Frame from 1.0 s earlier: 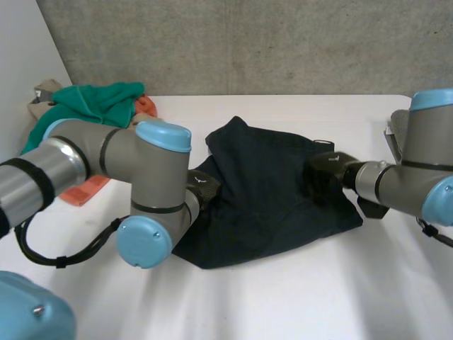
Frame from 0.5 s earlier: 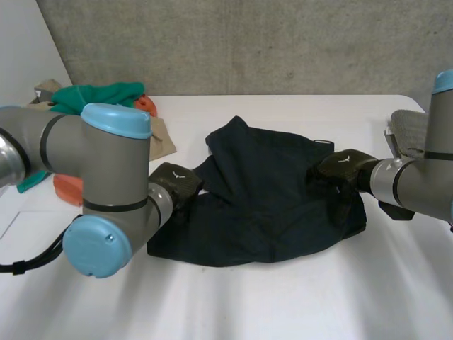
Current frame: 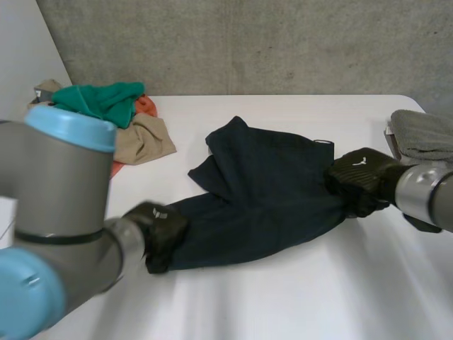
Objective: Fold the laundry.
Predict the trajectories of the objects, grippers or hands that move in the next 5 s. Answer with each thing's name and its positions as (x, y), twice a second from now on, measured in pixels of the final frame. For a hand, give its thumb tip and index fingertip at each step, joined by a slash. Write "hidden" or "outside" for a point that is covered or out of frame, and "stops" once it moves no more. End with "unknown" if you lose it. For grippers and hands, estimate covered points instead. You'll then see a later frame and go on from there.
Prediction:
black shorts: (259, 196) (256, 213) (245, 86) (248, 170) (260, 227) (258, 227) (258, 227) (251, 221) (246, 215) stops
left gloved robot hand: (172, 252)/(180, 242) (171, 195)/(180, 184) outside (183, 188)/(184, 175) (207, 193)/(198, 181) (205, 188)/(219, 162) (207, 184)/(221, 168) (193, 166)/(203, 147) (179, 175)/(187, 154) (168, 288)/(179, 271) (157, 315)/(169, 299)
right gloved robot hand: (343, 203)/(331, 192) (323, 200)/(314, 188) outside (315, 191)/(306, 178) (331, 252)/(321, 242) (323, 245)/(312, 234) (325, 245)/(314, 233) (319, 237)/(309, 226) (315, 227)/(306, 217) (319, 209)/(310, 198) (334, 220)/(324, 209)

